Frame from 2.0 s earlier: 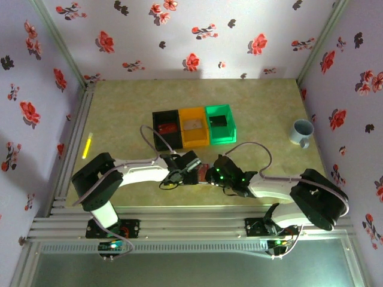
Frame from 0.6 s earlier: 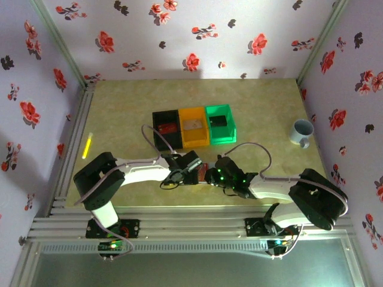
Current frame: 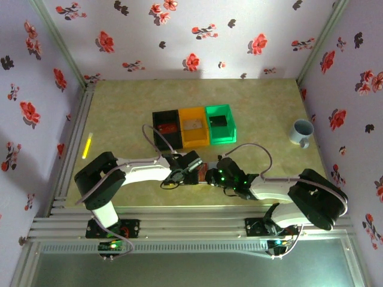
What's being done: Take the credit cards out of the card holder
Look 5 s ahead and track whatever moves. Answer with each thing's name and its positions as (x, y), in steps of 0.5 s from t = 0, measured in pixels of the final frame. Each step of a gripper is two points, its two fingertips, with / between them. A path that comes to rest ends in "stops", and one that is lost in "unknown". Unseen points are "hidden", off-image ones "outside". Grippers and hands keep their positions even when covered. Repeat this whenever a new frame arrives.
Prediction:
robot's left gripper: (174, 181)/(193, 180) (174, 181)/(193, 180) (174, 181)/(193, 180) (174, 181)/(193, 180) (174, 181)/(193, 180) (174, 180)/(194, 179) (174, 179)/(194, 177) (178, 168)/(197, 167) (191, 170)/(204, 169) (195, 170)/(205, 169) (196, 170)/(204, 170)
robot's right gripper: (206, 175)/(207, 175) (208, 175)/(208, 175) (211, 176)/(211, 176) (212, 177)/(212, 177) (215, 177)/(215, 177) (217, 175)/(217, 175) (219, 175)/(219, 175) (215, 177)/(215, 177) (210, 178)/(210, 178) stops

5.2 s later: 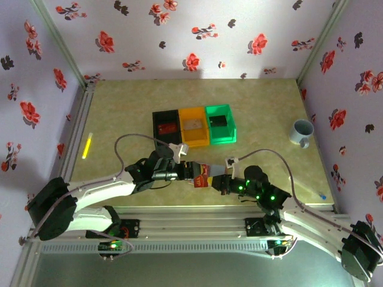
red VIP card: (200, 176) (200, 176) (201, 176) (202, 177) (200, 177) (200, 173) (200, 168) stops
robot's left gripper: (197, 170)/(203, 170) (197, 169)/(202, 168) (197, 169)/(200, 169) (198, 169)/(199, 169) (197, 170)/(197, 170) (190, 167)/(190, 167) (194, 163)/(194, 163) (195, 163)/(195, 163) stops
robot's right gripper: (209, 179)/(209, 179) (209, 179)/(209, 179) (209, 180)/(209, 180) (209, 180)/(209, 180) (210, 178)/(211, 178) (211, 175)/(215, 175) (214, 170)/(216, 172) (211, 172)/(213, 174) (208, 171)/(210, 173) (208, 170)/(208, 170) (209, 169)/(209, 169)

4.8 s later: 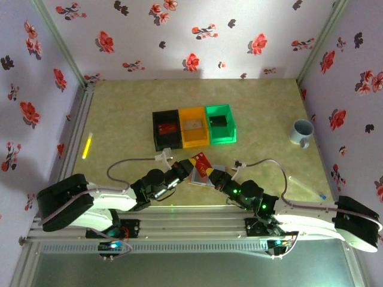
red VIP card: (203, 165) (200, 171) (198, 177) (195, 183) (191, 190) (191, 190) (193, 190) (192, 186) (191, 182) stops
robot's left gripper: (196, 161)/(196, 161) (189, 164)/(194, 160) (169, 163)/(182, 159) (177, 173)/(188, 174) (185, 179)/(190, 181) (188, 182)/(190, 183) (189, 183)/(189, 183) (187, 181)/(187, 181) (184, 176)/(184, 176) stops
robot's right gripper: (208, 170)/(208, 170) (214, 171)/(214, 171) (218, 174)/(218, 174) (204, 184)/(204, 184) (200, 189)/(200, 189) (201, 189)/(201, 189) (202, 189)/(202, 189) (205, 186)/(207, 183) (204, 186)/(205, 182) (202, 186)/(202, 183) (200, 186)/(200, 185)

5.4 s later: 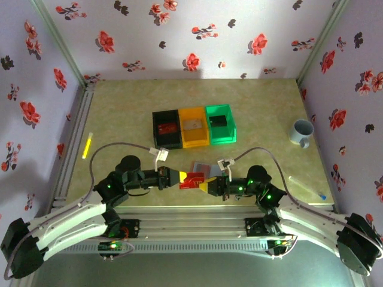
red VIP card: (191, 181) (192, 176) (188, 159) (178, 143) (168, 131) (166, 128) stops
robot's left gripper: (186, 175)/(186, 175) (172, 162)/(182, 166) (125, 144)/(147, 143) (107, 149)/(131, 145) (99, 149)/(125, 144) stops
robot's right gripper: (201, 185)/(201, 185) (201, 183)/(201, 183) (198, 166)/(198, 166) (185, 148)/(185, 148) (174, 135)/(174, 135) (172, 131)/(172, 131) (169, 130)/(169, 130) (168, 131)/(168, 131) stops

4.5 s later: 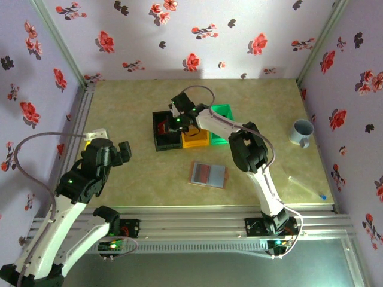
robot's left gripper: (97, 149)/(123, 144) (97, 149)/(122, 144) (97, 149)/(122, 144) (97, 149)/(122, 144) (97, 149)/(122, 144) (97, 149)/(122, 144) (97, 149)/(122, 144) (97, 150)/(123, 144) (106, 150)/(130, 146) (132, 155)/(152, 153) (169, 165)/(187, 164)
robot's right gripper: (167, 130)/(167, 130) (166, 130)/(167, 130) (166, 130)/(167, 130) (165, 129)/(167, 129) (165, 129)/(168, 130) (166, 129)/(169, 129) (167, 126)/(170, 126) (170, 114)/(174, 115) (191, 130)/(195, 131) (210, 168)/(214, 169) (218, 174)/(221, 175)

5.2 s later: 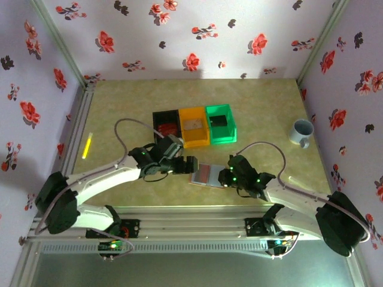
robot's left gripper: (177, 167)/(195, 166) (188, 171)/(205, 168) (192, 174)/(209, 170) (194, 179)/(210, 174) (192, 179)/(208, 175) (189, 179)/(206, 176) (190, 177)/(207, 175) (192, 177)/(209, 174) (192, 178)/(209, 176) (197, 176)/(213, 173) (204, 175)/(219, 170)

